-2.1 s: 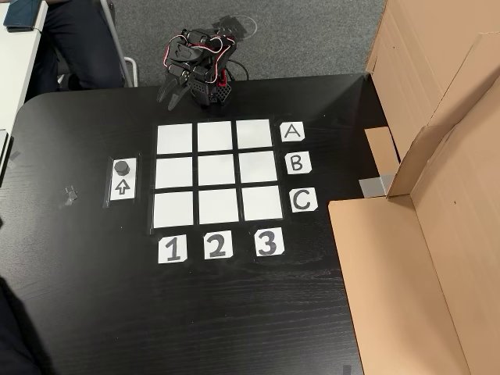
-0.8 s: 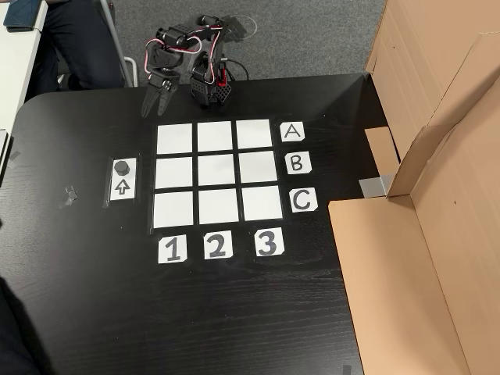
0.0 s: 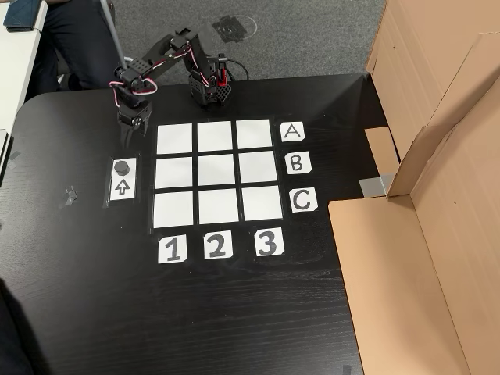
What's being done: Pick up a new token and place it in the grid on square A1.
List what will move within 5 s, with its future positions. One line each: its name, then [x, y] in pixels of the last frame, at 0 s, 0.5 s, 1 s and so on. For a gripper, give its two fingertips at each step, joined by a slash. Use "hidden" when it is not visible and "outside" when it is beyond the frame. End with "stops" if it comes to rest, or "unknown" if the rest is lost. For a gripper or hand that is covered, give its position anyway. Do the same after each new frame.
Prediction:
dark gray round token: [122, 168] [122, 168] [122, 168] [122, 168] [122, 168] [122, 168] [123, 166] [123, 165] [123, 163] [125, 155] [144, 144]
black robot gripper: [125, 148]/[145, 136] [115, 153]/[135, 139] [110, 159]/[129, 146] [110, 167]/[128, 155] [112, 175]/[128, 161] [114, 177]/[130, 163] [116, 174]/[129, 163] [118, 172]/[128, 163] [118, 169]/[127, 161] [120, 161]/[129, 153] [139, 149]/[148, 142]

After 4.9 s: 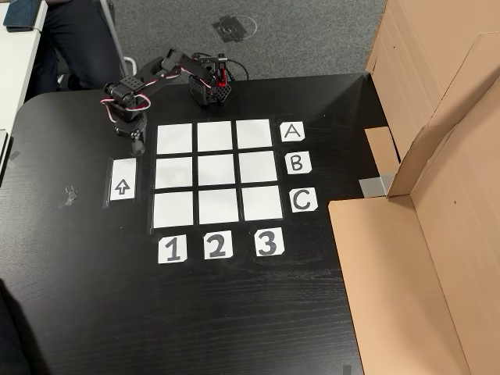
dark gray round token: [138, 148] [160, 130] [168, 122] [170, 126] [170, 129] [171, 132] stops
black robot gripper: [133, 153]/[143, 146] [157, 136]/[164, 129] [164, 127]/[171, 121] [166, 131]/[173, 125] [167, 135]/[173, 127] [169, 138]/[174, 130] [170, 141]/[174, 132] [167, 136]/[172, 127] [164, 130]/[170, 121] [165, 122]/[172, 114] [175, 113]/[184, 109]

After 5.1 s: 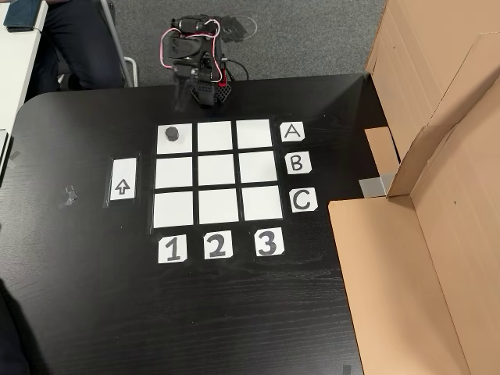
black robot gripper: [177, 112]/[186, 108] [222, 108]/[230, 107] [219, 104]/[232, 99] [216, 106]/[231, 101] [213, 108]/[230, 103] [210, 109]/[229, 105] stops

